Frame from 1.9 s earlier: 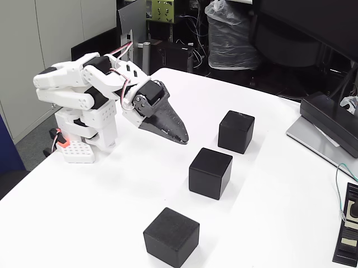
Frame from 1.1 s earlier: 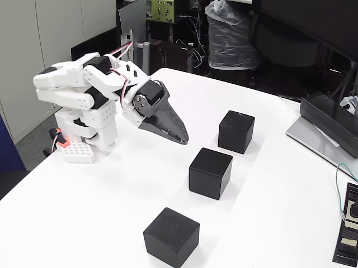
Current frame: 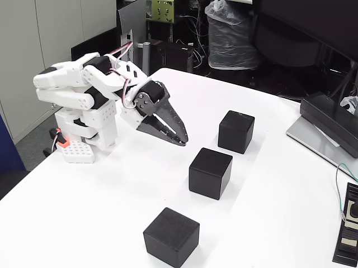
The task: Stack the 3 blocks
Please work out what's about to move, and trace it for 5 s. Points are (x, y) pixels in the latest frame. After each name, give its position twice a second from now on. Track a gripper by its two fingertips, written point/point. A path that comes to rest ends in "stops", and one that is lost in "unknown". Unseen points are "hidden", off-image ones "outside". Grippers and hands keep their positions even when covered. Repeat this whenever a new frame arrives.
black cube: (210, 173) (210, 173) (210, 173) (210, 173) (210, 173) (211, 174) (214, 175) (217, 176) (220, 177) (226, 178) (230, 170)
robot gripper: (185, 145)/(187, 141) (185, 145)/(201, 127) (175, 132)/(198, 105) (173, 113)/(197, 80) (180, 123)/(211, 99) (187, 147)/(225, 137) (193, 159)/(232, 153) (199, 170)/(240, 168) (202, 173)/(243, 172) (208, 175)/(248, 174) (212, 166)/(253, 166)

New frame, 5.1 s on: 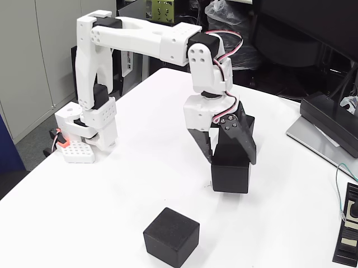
black cube: (231, 168) (239, 133) (244, 109) (237, 100) (237, 99) (239, 104) (238, 106) (236, 106) (235, 107) (239, 107) (240, 107)
robot gripper: (213, 164)/(254, 164) (219, 128)/(262, 125) (226, 106)/(264, 100) (220, 96)/(256, 92) (220, 96)/(256, 91) (221, 101)/(257, 97) (220, 101)/(257, 98) (219, 101)/(257, 97) (218, 100)/(257, 96) (224, 94)/(263, 88) (228, 117)/(274, 111)

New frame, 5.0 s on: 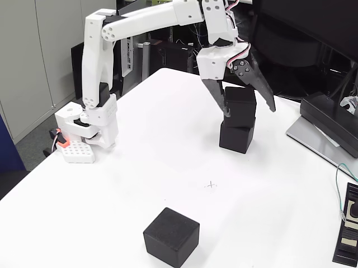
black cube: (171, 237) (171, 237) (171, 237) (171, 237) (171, 237) (171, 237) (170, 237) (170, 238) (177, 227) (206, 170) (243, 116)
robot gripper: (228, 117)/(274, 111) (209, 132)/(261, 126) (168, 164)/(220, 170) (141, 187)/(195, 193) (138, 209)/(190, 217) (143, 227)/(194, 236) (145, 239)/(196, 250) (145, 238)/(194, 250) (150, 226)/(200, 238) (175, 167)/(232, 175) (216, 120)/(269, 111)

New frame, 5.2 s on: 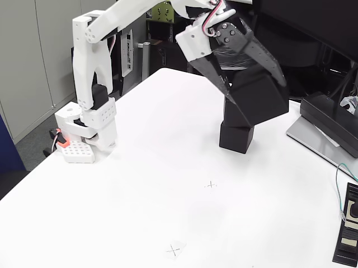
black cube: (259, 94) (262, 60) (244, 74) (242, 74) (242, 74) (242, 74) (243, 74) (237, 63) (229, 62) (228, 67) (228, 73)
robot gripper: (233, 102)/(285, 85) (243, 68)/(281, 50) (228, 82)/(265, 71) (226, 82)/(263, 71) (226, 82)/(263, 71) (226, 82)/(263, 71) (226, 81)/(263, 71) (221, 71)/(258, 56) (213, 70)/(250, 56) (212, 75)/(248, 62) (212, 81)/(249, 70)

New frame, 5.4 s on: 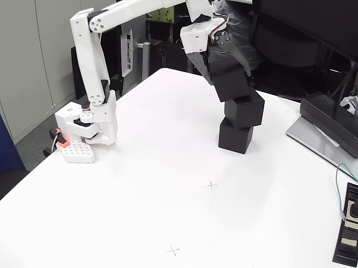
black cube: (229, 78) (238, 68) (239, 70) (240, 77) (243, 83) stops
robot gripper: (212, 85)/(250, 76) (221, 75)/(258, 63) (222, 78)/(259, 66) (222, 83)/(261, 73) (223, 82)/(266, 68) (224, 75)/(260, 63) (212, 63)/(224, 57) (186, 56)/(189, 52) (171, 87)/(173, 82) (180, 125)/(182, 122) (190, 132)/(192, 129)

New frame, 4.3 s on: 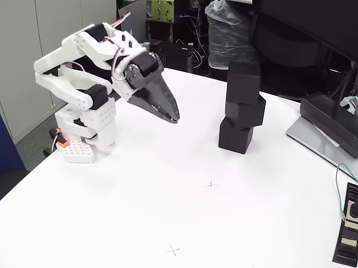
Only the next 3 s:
robot gripper: (176, 123)/(178, 119) (186, 129)/(188, 126) (191, 135)/(193, 132) (189, 140)/(191, 136) stops

